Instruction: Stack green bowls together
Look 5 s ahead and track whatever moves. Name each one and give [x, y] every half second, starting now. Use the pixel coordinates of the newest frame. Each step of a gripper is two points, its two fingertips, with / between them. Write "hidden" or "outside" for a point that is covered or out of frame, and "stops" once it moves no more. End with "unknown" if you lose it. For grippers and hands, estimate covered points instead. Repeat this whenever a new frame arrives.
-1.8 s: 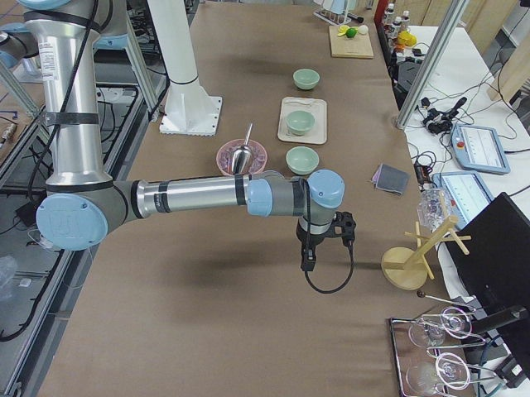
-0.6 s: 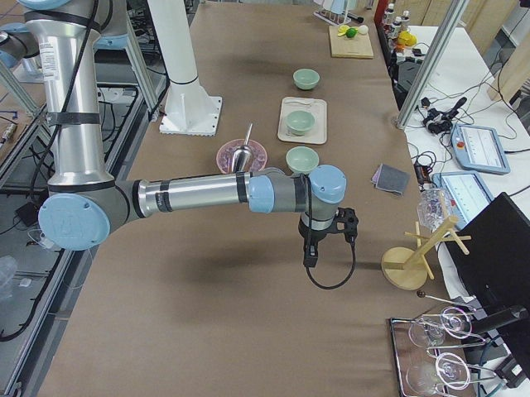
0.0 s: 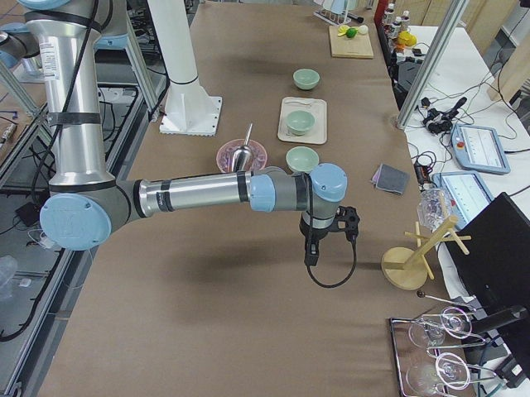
robot's left gripper: outside outside outside outside outside [318, 14]/[316, 21] [315, 52]/[317, 58] [310, 66]/[312, 73] [308, 67]/[310, 74] [307, 70]/[308, 75] [306, 73]/[307, 74]
robot's right gripper: [308, 234]/[308, 261] [309, 232]/[310, 260] [311, 230]/[312, 258] [312, 228]/[312, 255] [312, 227]/[313, 254] [315, 222]/[315, 249] [314, 216]/[315, 243] [315, 211]/[316, 237] stops

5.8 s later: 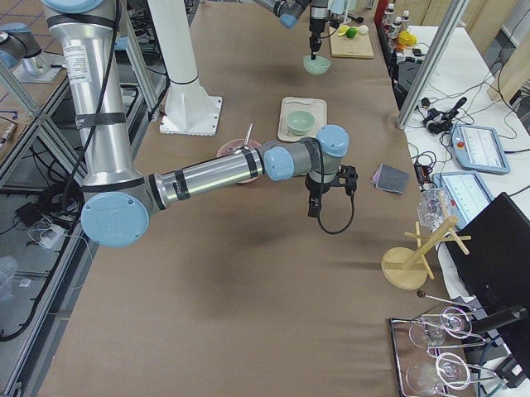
green bowl: [316, 65] [312, 78] [308, 91] [304, 102] [303, 107] [303, 109] [302, 112] [301, 116] stops
green bowl: hidden hidden hidden [302, 160] [302, 160] [302, 160] [302, 160] [302, 160] [303, 158] [307, 151] [311, 145]
robot's left gripper: [313, 59]/[313, 59] [314, 72]/[314, 72] [305, 90]/[306, 90] [301, 96]/[301, 96] [300, 100]/[300, 101] [300, 106]/[301, 106] [300, 107]/[300, 107] [298, 105]/[302, 107] [298, 100]/[305, 102] [304, 90]/[312, 92] [311, 73]/[321, 75]
robot's right gripper: [311, 191]/[311, 214] [304, 170]/[303, 191] [302, 156]/[302, 176] [304, 153]/[304, 171] [303, 156]/[303, 173] [303, 156]/[303, 174] [303, 156]/[303, 174] [301, 158]/[301, 175] [299, 163]/[299, 178] [299, 170]/[299, 174] [310, 159]/[309, 160]

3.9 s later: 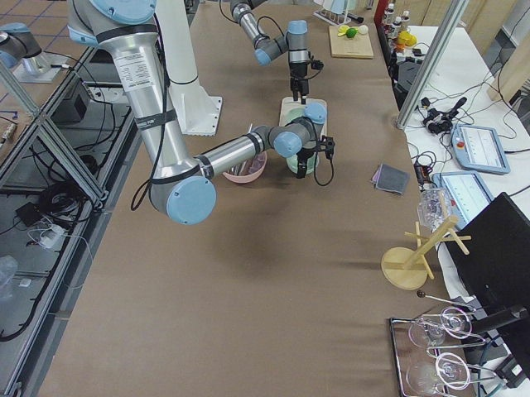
green bowl: [302, 160] [306, 153] [310, 147] [310, 138] [306, 126] [303, 114] [302, 115] [301, 116] [301, 116] [301, 117] hidden
robot's left gripper: [297, 101]/[304, 103] [301, 94]/[309, 96] [310, 76]/[319, 78] [314, 64]/[321, 68] [314, 52]/[319, 56] [314, 46]/[319, 50] [314, 46]/[319, 51] [314, 47]/[319, 52] [314, 48]/[319, 53] [315, 47]/[319, 52] [320, 36]/[323, 42]
robot's right gripper: [299, 161]/[299, 178] [298, 169]/[298, 176] [306, 163]/[306, 164] [314, 147]/[314, 148] [310, 129]/[310, 130] [303, 121]/[303, 122] [302, 121]/[302, 122] [301, 121]/[301, 122] [303, 122]/[302, 126] [310, 109]/[306, 128] [325, 123]/[320, 142]

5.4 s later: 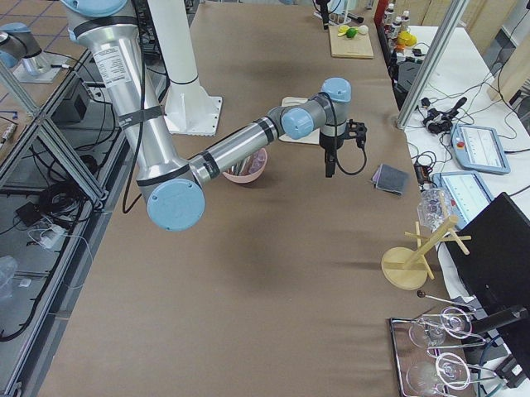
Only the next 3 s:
robot's left gripper: [324, 20]/[326, 29] [320, 1]/[319, 12] outside/[310, 2] outside outside stops
robot's right gripper: [328, 156]/[329, 175] [322, 196]/[329, 217] [296, 229]/[301, 256] [278, 244]/[281, 273] [278, 245]/[280, 274] [283, 242]/[285, 271] [285, 241]/[288, 271]

